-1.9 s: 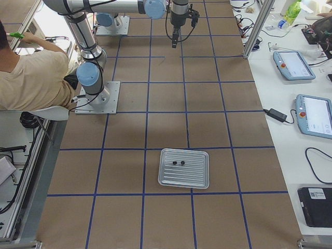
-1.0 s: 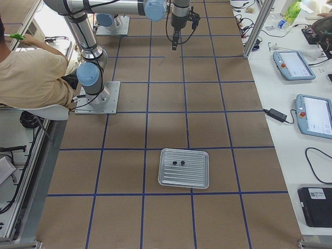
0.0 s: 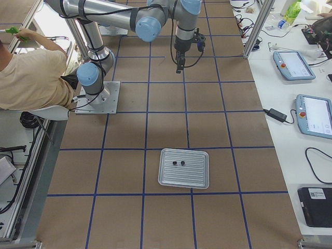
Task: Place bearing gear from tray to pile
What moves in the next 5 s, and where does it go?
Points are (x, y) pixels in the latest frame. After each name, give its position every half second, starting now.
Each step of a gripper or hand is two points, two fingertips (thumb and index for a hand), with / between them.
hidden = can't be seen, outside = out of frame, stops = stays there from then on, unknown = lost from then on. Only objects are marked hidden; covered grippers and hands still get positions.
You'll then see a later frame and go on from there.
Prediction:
small black bearing gear: (175, 163) (175, 163) (175, 163) (175, 163) (175, 163) (175, 163) (175, 163) (174, 163) (177, 154) (185, 122) (190, 93)
green-handled reacher tool: (9, 31) (8, 30) (6, 29) hidden hidden (10, 17) (9, 17) (8, 17) (6, 17) (3, 19) (2, 22)
hand on the left: (17, 31)/(15, 35) (11, 27)/(8, 31) (4, 23)/(2, 27) outside outside (16, 14)/(12, 19) (14, 14)/(10, 18) (12, 14)/(9, 18) (9, 14)/(6, 18) (4, 14)/(2, 19) (1, 15)/(0, 20)
robot's right gripper: (177, 65)/(178, 78) (181, 94)/(184, 108) (180, 124)/(184, 140) (178, 143)/(182, 159) (176, 154)/(179, 168) (175, 156)/(177, 168) (174, 158)/(176, 168) (173, 163)/(174, 165) (174, 158)/(175, 160) (185, 126)/(186, 128) (190, 89)/(190, 91)

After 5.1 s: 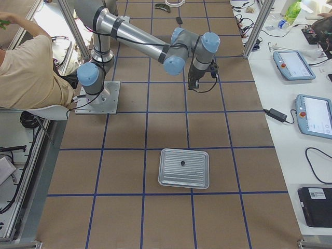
small black bearing gear: (190, 88) (185, 74) (179, 60) (175, 49) (173, 50) stops
green-handled reacher tool: (3, 23) (3, 19) (3, 14) (3, 11) (4, 15) (4, 18) (8, 22) (11, 26) (11, 26) stops
hand on the left: (2, 16)/(0, 20) (4, 13)/(2, 18) (6, 11)/(3, 16) (7, 10)/(5, 15) (8, 14)/(6, 19) (9, 18)/(8, 23) (14, 22)/(12, 28) (20, 26)/(17, 31) (19, 27)/(16, 32) stops
robot's left gripper: outside outside outside outside outside outside outside (176, 8)/(177, 14) (176, 29)/(179, 35) (172, 42)/(174, 49) (170, 45)/(171, 53)
robot's right gripper: (189, 83)/(189, 85) (182, 62)/(182, 64) (179, 51)/(178, 53) (173, 48)/(173, 49) (170, 46)/(170, 47) (171, 45)/(170, 49) (175, 45)/(174, 52) (182, 56)/(182, 65) (186, 80)/(188, 92) (182, 107)/(187, 120) (182, 134)/(188, 147)

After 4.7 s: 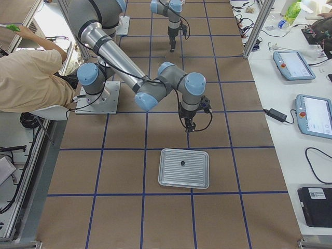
small black bearing gear: (171, 51) (171, 51) (172, 48) (175, 39) (178, 31) (175, 25) (172, 18) (169, 16) (168, 18) hidden hidden
small black bearing gear: (183, 163) (183, 163) (183, 163) (183, 163) (183, 163) (183, 161) (183, 160) (184, 148) (184, 120) (179, 94) (175, 73)
hand on the left: (18, 27)/(15, 32) (17, 28)/(13, 32) (15, 27)/(12, 32) (13, 25)/(10, 30) (11, 24)/(8, 29) outside outside outside outside outside outside
robot's left gripper: (171, 44)/(172, 51) (170, 46)/(171, 53) (170, 49)/(171, 52) (174, 46)/(174, 47) (178, 24)/(179, 25) (176, 12)/(176, 13) (170, 14)/(170, 15) (168, 15)/(168, 16) (168, 12)/(168, 17) (172, 5)/(173, 12) outside
robot's right gripper: (182, 117)/(187, 130) (183, 140)/(190, 153) (184, 151)/(192, 162) (182, 154)/(189, 165) (182, 156)/(188, 166) (182, 158)/(186, 165) (183, 161)/(185, 164) (186, 147)/(187, 151) (185, 112)/(186, 115) (179, 84)/(179, 87) (176, 63)/(176, 66)

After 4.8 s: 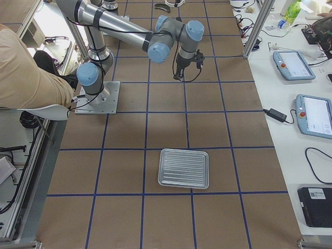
small black bearing gear: (176, 78) (174, 65) (172, 52) (170, 46) (168, 47) (167, 47) (167, 47) (167, 48) (167, 48) (167, 48) hidden
green-handled reacher tool: hidden hidden (23, 13) (23, 14) (23, 14) (23, 14) hidden hidden (2, 21) (2, 23) hidden
hand on the left: outside outside (34, 10)/(31, 15) (34, 10)/(31, 15) (34, 10)/(31, 15) (30, 11)/(27, 15) (16, 13)/(14, 18) (3, 16)/(2, 21) (2, 17)/(0, 22) (4, 21)/(2, 25) (19, 26)/(16, 28)
robot's left gripper: outside/(175, 4) outside outside outside outside outside outside (176, 3)/(176, 10) (173, 26)/(174, 33) (169, 40)/(171, 47) (167, 43)/(168, 50)
robot's right gripper: (176, 71)/(176, 73) (176, 53)/(175, 56) (173, 44)/(173, 47) (170, 44)/(169, 46) (168, 45)/(167, 47) (168, 45)/(167, 47) (172, 38)/(170, 47) (176, 40)/(175, 49) (180, 43)/(179, 53) (176, 44)/(175, 54) (174, 45)/(174, 55)

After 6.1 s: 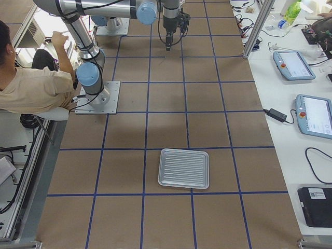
hand on the left: (67, 37)/(60, 32) (65, 33)/(59, 31) (65, 32)/(59, 30) (65, 33)/(59, 31) (60, 32)/(52, 31) (53, 34)/(46, 33) (46, 38)/(40, 36) (39, 41)/(35, 39) (39, 40)/(35, 38) (38, 40)/(35, 39) outside
robot's left gripper: (170, 43)/(170, 45) (173, 26)/(173, 28) (170, 15)/(170, 17) (170, 13)/(170, 15) (169, 14)/(169, 15) (168, 13)/(168, 15) (170, 8)/(170, 14) (173, 2)/(172, 7) outside outside outside

